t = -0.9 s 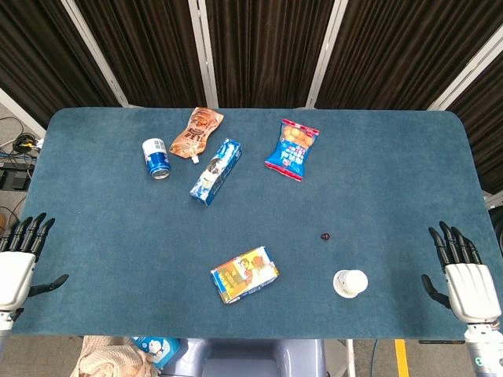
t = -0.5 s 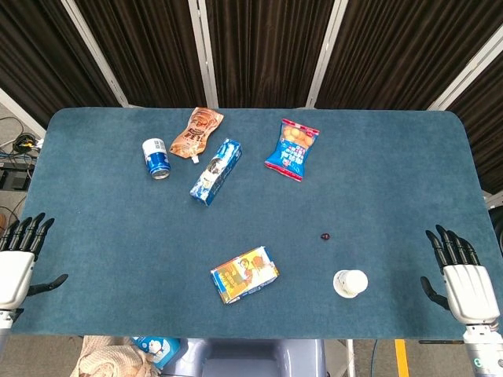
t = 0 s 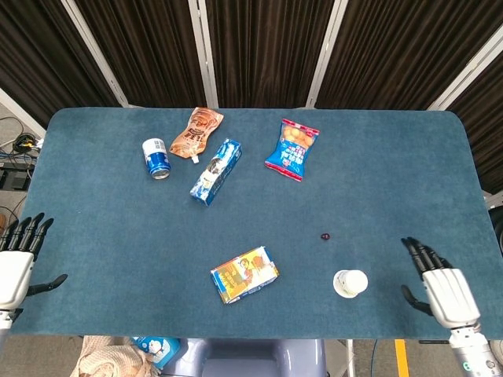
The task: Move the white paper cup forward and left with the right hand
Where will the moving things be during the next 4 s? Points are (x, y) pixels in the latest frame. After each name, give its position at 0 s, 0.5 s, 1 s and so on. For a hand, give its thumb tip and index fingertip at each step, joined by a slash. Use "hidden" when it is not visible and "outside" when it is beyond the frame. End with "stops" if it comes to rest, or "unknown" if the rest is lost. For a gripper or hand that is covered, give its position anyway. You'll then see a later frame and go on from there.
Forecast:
white paper cup: (351, 284) (351, 284) (351, 284) (350, 285) (345, 280) (338, 247) (329, 240) (328, 235) (328, 231)
right robot hand: (403, 287)/(402, 240) (380, 295)/(372, 251) (370, 296)/(360, 252) (363, 296)/(355, 263) (357, 291)/(351, 264) (349, 259)/(346, 232) (339, 250)/(337, 225) (337, 244)/(336, 220) (347, 240)/(345, 205)

